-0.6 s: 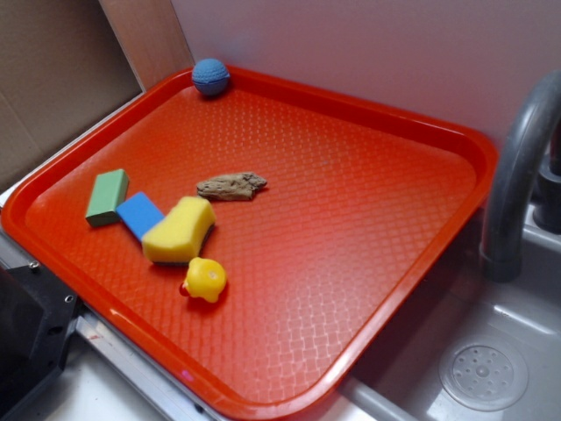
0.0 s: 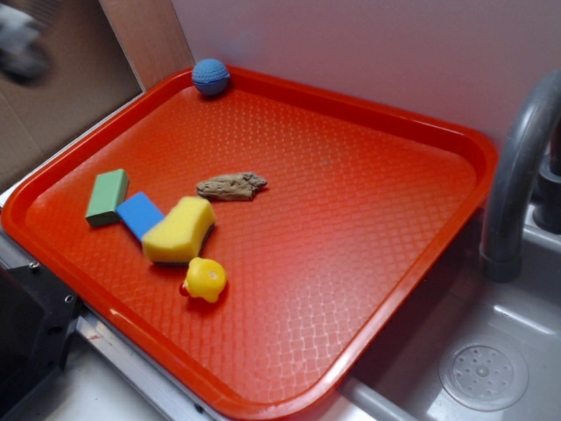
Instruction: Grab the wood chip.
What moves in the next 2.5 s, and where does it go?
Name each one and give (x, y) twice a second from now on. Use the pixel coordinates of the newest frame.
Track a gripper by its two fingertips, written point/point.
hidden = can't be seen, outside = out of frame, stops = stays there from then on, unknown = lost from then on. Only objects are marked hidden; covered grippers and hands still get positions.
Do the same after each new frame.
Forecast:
brown wood chip: (231, 187) (231, 187) (231, 187) (201, 167) (172, 148) (149, 132)
yellow sponge: (179, 231) (179, 231) (179, 231) (171, 239) (164, 246) (158, 253)
black robot gripper: (33, 79)/(7, 54) (167, 146)/(138, 112) (216, 216)/(191, 179) (195, 190)/(174, 159) (175, 164)/(157, 139) (159, 143)/(144, 123)

